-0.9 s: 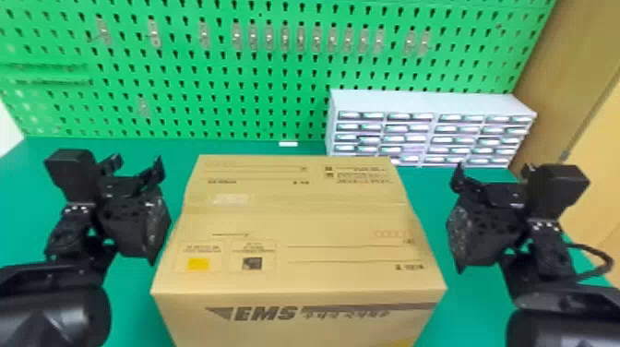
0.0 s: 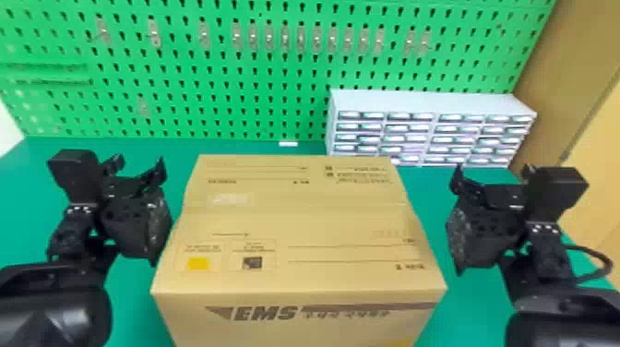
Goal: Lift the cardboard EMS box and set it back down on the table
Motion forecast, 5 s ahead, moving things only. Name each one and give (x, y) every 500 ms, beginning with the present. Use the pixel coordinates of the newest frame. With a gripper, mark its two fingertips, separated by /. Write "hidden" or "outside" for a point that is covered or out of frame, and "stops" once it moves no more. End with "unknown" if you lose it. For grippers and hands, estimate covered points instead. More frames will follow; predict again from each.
cardboard EMS box: (298, 256) (298, 248) (298, 239) (299, 232) (299, 231) (299, 231) (299, 231) (299, 231) (309, 230) (309, 228) (306, 212)
left black gripper: (119, 156)/(161, 158) (119, 156)/(161, 158) (119, 156)/(161, 158) (119, 156)/(161, 158) (118, 156)/(160, 158) (118, 156)/(160, 158) (118, 158)/(160, 160) (131, 162)/(171, 165) (156, 162)/(197, 166) (157, 156)/(198, 161) (152, 136)/(194, 141)
right black gripper: (459, 165)/(527, 166) (459, 165)/(527, 167) (459, 165)/(527, 167) (459, 165)/(528, 166) (459, 166)/(528, 168) (458, 167)/(528, 168) (461, 173)/(531, 173) (454, 179)/(522, 180) (441, 173)/(507, 173) (438, 166)/(506, 167) (438, 149)/(507, 150)

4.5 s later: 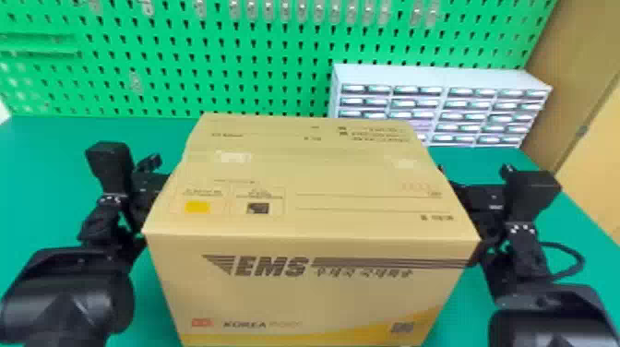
cardboard EMS box: (309, 228) (306, 212) (303, 196) (303, 191) (303, 192) (302, 199) (301, 206) (304, 214) (306, 222) stops
left black gripper: (157, 156)/(198, 161) (152, 136)/(194, 141) (148, 116)/(190, 121) (147, 108)/(189, 112) (147, 108)/(190, 112) (148, 113)/(190, 118) (148, 118)/(190, 123) (145, 129)/(187, 133) (142, 139)/(183, 142) (134, 142)/(176, 145) (124, 139)/(166, 142)
right black gripper: (438, 166)/(506, 167) (438, 149)/(507, 150) (439, 133)/(508, 133) (439, 127)/(509, 127) (439, 128)/(509, 129) (435, 135)/(505, 136) (432, 142)/(501, 143) (441, 156)/(509, 158) (451, 170)/(518, 172) (464, 175)/(532, 178) (481, 175)/(551, 180)

